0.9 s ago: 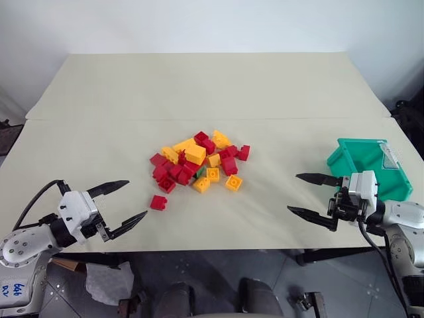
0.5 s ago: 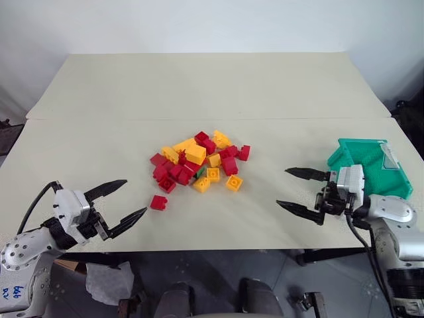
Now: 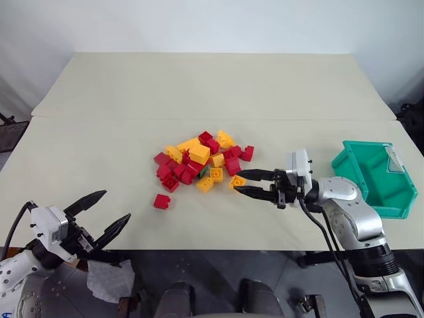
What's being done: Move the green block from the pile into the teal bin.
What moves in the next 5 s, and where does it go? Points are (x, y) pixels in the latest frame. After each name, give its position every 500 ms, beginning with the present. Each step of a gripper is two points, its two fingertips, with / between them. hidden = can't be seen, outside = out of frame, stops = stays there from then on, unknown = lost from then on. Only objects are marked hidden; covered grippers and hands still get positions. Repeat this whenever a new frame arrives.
green block: (203, 170) (195, 171) (189, 170) (186, 170) (187, 169) (189, 168) (189, 167) (197, 145) (333, 130) (390, 147) hidden
large yellow block: (199, 154) (191, 154) (184, 146) (172, 142) (172, 142) (173, 141) (174, 141) (175, 141) (178, 141) stops
long yellow block: (189, 146) (180, 147) (174, 143) (166, 140) (167, 140) (168, 139) (169, 139) (170, 139) (173, 139) stops
teal bin: (375, 179) (364, 174) (362, 172) (359, 170) (359, 170) (361, 171) (362, 172) (364, 172) (366, 173) (372, 172) (372, 173)
left gripper: (107, 191)/(131, 213) (121, 191)/(144, 215) (126, 187)/(149, 211) (132, 180)/(155, 204) (126, 181)/(149, 204) (121, 185)/(144, 206) (120, 185)/(144, 206) (133, 180)/(157, 203) (184, 174)/(198, 207) (205, 171)/(216, 207) (189, 169)/(202, 202)
right gripper: (236, 173)/(233, 187) (191, 177)/(190, 180) (185, 157)/(185, 160) (185, 159)/(186, 162) (195, 159)/(194, 174) (197, 158)/(192, 181) (191, 158)/(185, 178) (199, 135)/(194, 153) (342, 122)/(323, 136) (398, 143)/(377, 150) (379, 137)/(356, 153)

